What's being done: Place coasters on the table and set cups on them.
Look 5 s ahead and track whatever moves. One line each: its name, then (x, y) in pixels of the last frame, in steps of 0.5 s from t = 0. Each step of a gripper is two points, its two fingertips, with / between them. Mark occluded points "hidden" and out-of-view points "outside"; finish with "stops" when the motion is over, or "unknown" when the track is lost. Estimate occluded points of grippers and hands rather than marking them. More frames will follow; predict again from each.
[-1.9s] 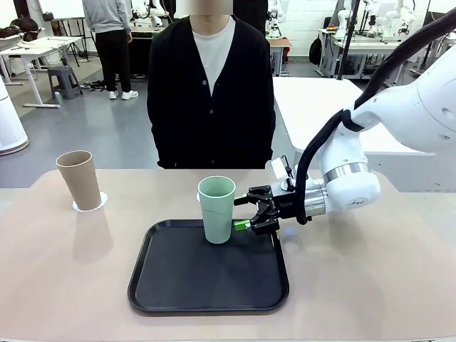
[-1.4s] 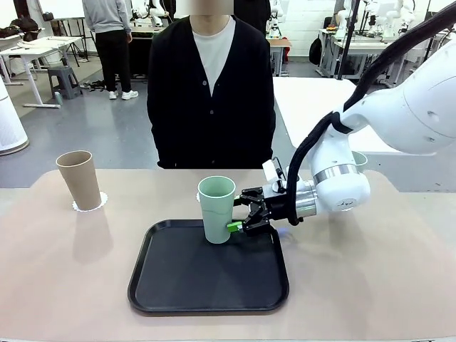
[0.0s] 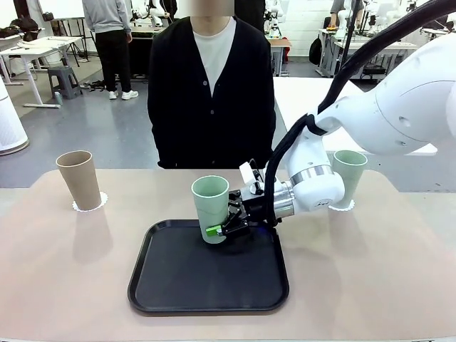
light green cup: (212, 209) (207, 190) (202, 172) (198, 157) (198, 146) (212, 139) (219, 125) (220, 119) (219, 125) (217, 138) (214, 146)
robot's right gripper: (206, 210)/(207, 232) (201, 212)/(202, 230) (197, 194)/(198, 213) (185, 155)/(186, 176) (186, 156)/(187, 176) (202, 150)/(208, 167) (208, 130)/(215, 142) (208, 128)/(214, 139) (206, 132)/(214, 144) (203, 145)/(215, 159) (202, 155)/(210, 168)

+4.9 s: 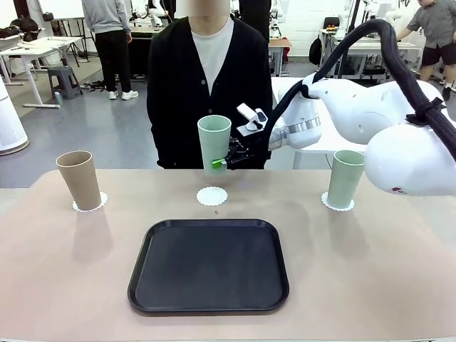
light green cup: (214, 144) (213, 156) (211, 168) (211, 169) (210, 170) (211, 172) stops
robot's right gripper: (202, 152)/(211, 165) (202, 167)/(211, 180) (200, 175)/(209, 187) (199, 174)/(208, 186) (199, 175)/(207, 186) (200, 177)/(208, 189) (199, 177)/(208, 189) (199, 178)/(208, 190) (199, 177)/(210, 191) (200, 177)/(211, 191) (204, 175)/(215, 188)

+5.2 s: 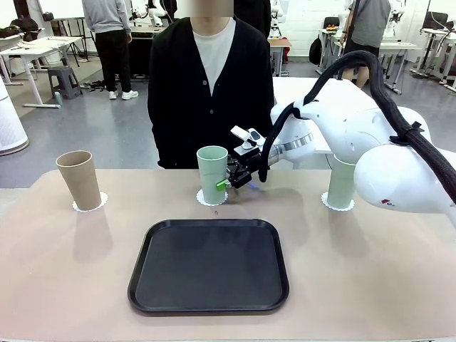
robot's right gripper: (206, 174)/(217, 187) (207, 176)/(218, 187) (213, 176)/(223, 187) (222, 171)/(231, 182) (253, 152)/(252, 163) (279, 142)/(263, 151) (295, 165)/(270, 171) (296, 164)/(271, 169) (296, 164)/(271, 169) (296, 169)/(271, 169) (354, 182)/(338, 167)

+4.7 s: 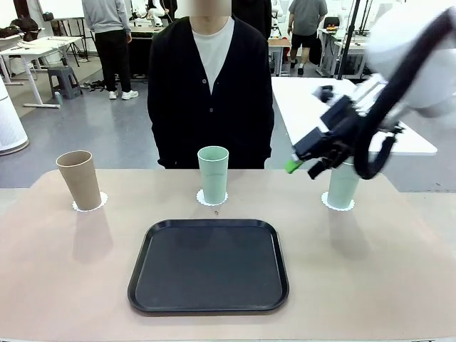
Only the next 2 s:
robot's right gripper: (311, 176)/(289, 170) (379, 180)/(369, 161) (426, 190)/(441, 164) (437, 214)/(454, 188) (438, 214)/(454, 189)

